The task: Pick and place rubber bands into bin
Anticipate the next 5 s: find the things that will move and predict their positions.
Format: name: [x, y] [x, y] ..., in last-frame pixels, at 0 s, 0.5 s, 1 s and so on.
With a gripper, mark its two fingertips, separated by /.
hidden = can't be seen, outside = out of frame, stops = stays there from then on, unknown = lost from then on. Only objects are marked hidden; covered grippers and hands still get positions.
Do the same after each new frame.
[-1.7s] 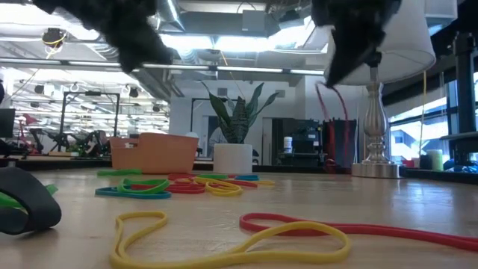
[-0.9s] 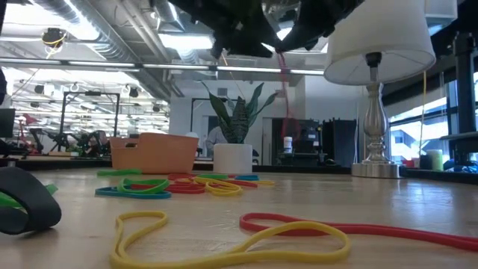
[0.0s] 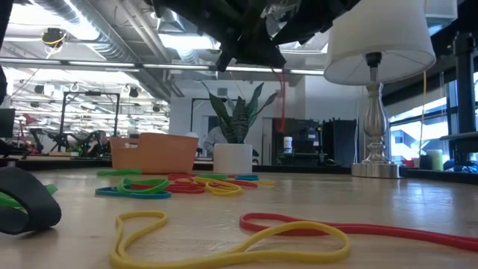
red rubber band: [281, 93] [255, 104] hidden hidden hidden hidden hidden hidden hidden hidden hidden
green rubber band: [119, 172] [119, 172] [119, 172] [119, 172] [119, 172] [119, 172] [119, 172] [119, 172] [119, 172] [127, 153] [137, 128]
robot's left gripper: [284, 65]/[285, 64] [275, 69]/[275, 69] [208, 71]/[208, 71] [163, 109]/[163, 109] [160, 135]/[163, 134] [158, 128]/[164, 126] [172, 107]/[172, 107] [132, 115]/[132, 114] [112, 142]/[119, 141] [105, 174]/[110, 177] [109, 152]/[110, 152]
robot's right gripper: [273, 42]/[273, 42] [277, 52]/[276, 56] [279, 62]/[278, 68] [263, 79]/[266, 86] [256, 82]/[262, 88] [258, 82]/[262, 89] [293, 89]/[293, 92] [352, 91]/[352, 93] [355, 90]/[354, 90] [352, 87]/[352, 87] [345, 80]/[345, 81]

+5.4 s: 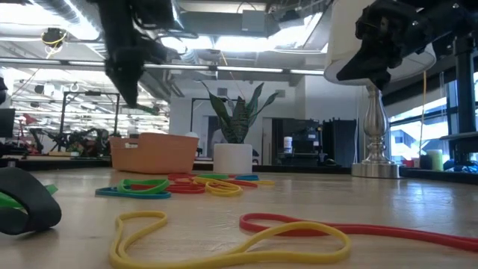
robot's left gripper: [134, 109]/[134, 109] [147, 152]/[148, 152] [146, 145]/[150, 145] [154, 126]/[158, 126] [171, 106]/[171, 106] [128, 133]/[128, 133] [105, 118]/[105, 118] [104, 114]/[104, 114] [102, 113]/[102, 113] [169, 82]/[168, 79] [231, 77]/[235, 68]
robot's right gripper: [337, 78]/[337, 79] [334, 85]/[334, 86] [333, 92]/[333, 93] [333, 92]/[333, 93] [333, 92]/[333, 93] [332, 71]/[332, 71] [389, 86]/[389, 86] outside outside [367, 85]/[367, 85] [301, 78]/[301, 78]

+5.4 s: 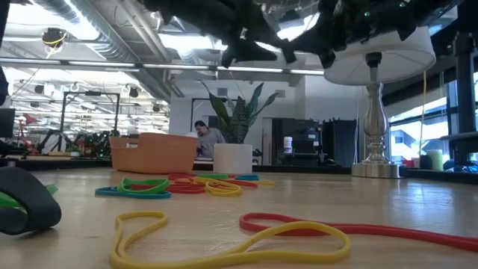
robot's left gripper: [278, 57]/[285, 45] [288, 47]/[295, 37] [291, 44]/[292, 44] [269, 63]/[269, 63] [178, 90]/[178, 90] [162, 140]/[162, 140] [154, 152]/[156, 152] [156, 132]/[160, 131] [154, 102]/[154, 102] [151, 84]/[151, 84] [146, 79]/[146, 79]
robot's right gripper: [286, 46]/[286, 46] [285, 29]/[285, 29] [284, 29]/[284, 29] [288, 41]/[287, 48] [290, 47]/[289, 55] [285, 66]/[287, 74] [284, 75]/[288, 83] [284, 76]/[288, 83] [284, 76]/[288, 82] [286, 79]/[289, 84] [288, 83]/[291, 87]

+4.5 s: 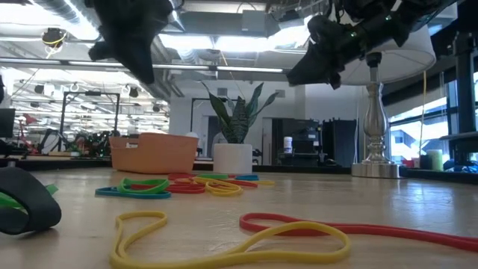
red rubber band: [358, 230] [358, 230] [358, 230] [358, 230] [358, 230] [358, 229] [358, 230] [329, 198] [282, 149] hidden hidden
robot's left gripper: [151, 84]/[151, 84] [146, 79]/[146, 79] [106, 90]/[106, 90] [54, 83]/[54, 83] [29, 75]/[29, 75] [25, 72]/[25, 72] [29, 72]/[29, 72] [28, 72]/[27, 72] [34, 73]/[34, 73] [90, 88]/[90, 88] [123, 81]/[123, 81]
robot's right gripper: [286, 79]/[289, 84] [288, 83]/[291, 87] [288, 66]/[288, 66] [270, 94]/[270, 95] [256, 157]/[252, 157] [273, 219]/[264, 214] [260, 227]/[258, 225] [258, 175]/[258, 175] [226, 43]/[226, 43] [208, 37]/[208, 37] [182, 19]/[182, 19]

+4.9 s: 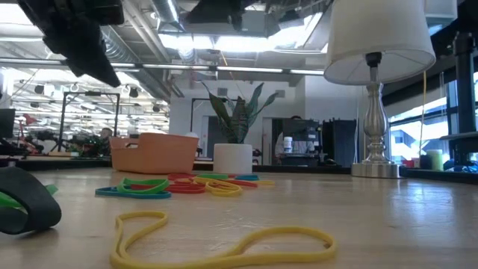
green rubber band: [211, 176] [211, 176] [211, 176] [211, 176] [211, 176] [211, 176] [211, 176] [211, 176] [210, 174] [204, 162] [198, 150]
robot's left gripper: [118, 86]/[118, 86] [127, 70]/[127, 70] [129, 70]/[129, 70] [129, 70]/[129, 70] [125, 79]/[125, 79] [124, 80]/[124, 80] [124, 79]/[124, 79] [169, 104]/[169, 104] [223, 136]/[229, 135] [218, 182]/[223, 182] [205, 141]/[205, 141]
robot's right gripper: [187, 20]/[187, 20] [167, 32]/[167, 32] [157, 78]/[157, 78] [165, 105]/[167, 106] [168, 98]/[171, 99] [191, 95]/[192, 96] [255, 132]/[255, 132] [356, 121]/[356, 121] [387, 120]/[387, 120] [390, 119]/[389, 120] [382, 116]/[381, 116]

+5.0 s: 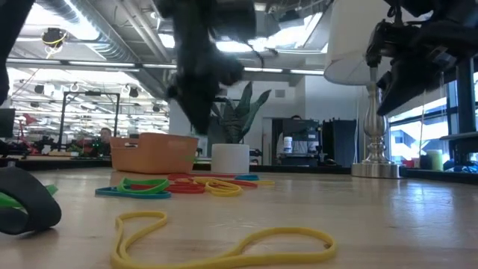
green rubber band: [197, 149] [170, 96] hidden hidden hidden hidden hidden hidden hidden hidden hidden
yellow rubber band: [220, 246] [220, 246] [220, 246] [220, 246] [220, 246] [220, 246] [220, 246] [220, 246] [220, 246] [219, 246] [207, 250]
robot's left gripper: [203, 136]/[203, 136] [162, 95]/[162, 95] [152, 133]/[152, 133] [149, 152]/[149, 152] [147, 147]/[150, 148] [152, 110]/[154, 110] [147, 83]/[147, 83] [123, 94]/[123, 94] [104, 118]/[98, 115] [193, 201]/[162, 211] [186, 220]/[154, 227]
robot's right gripper: [380, 115]/[379, 116] [357, 103]/[356, 104] [337, 95]/[337, 96] [332, 94]/[332, 95] [332, 94]/[332, 95] [332, 94]/[332, 95] [331, 94]/[332, 95] [332, 94]/[332, 95] [332, 94]/[332, 95] [334, 96]/[334, 97] [343, 106]/[343, 106]

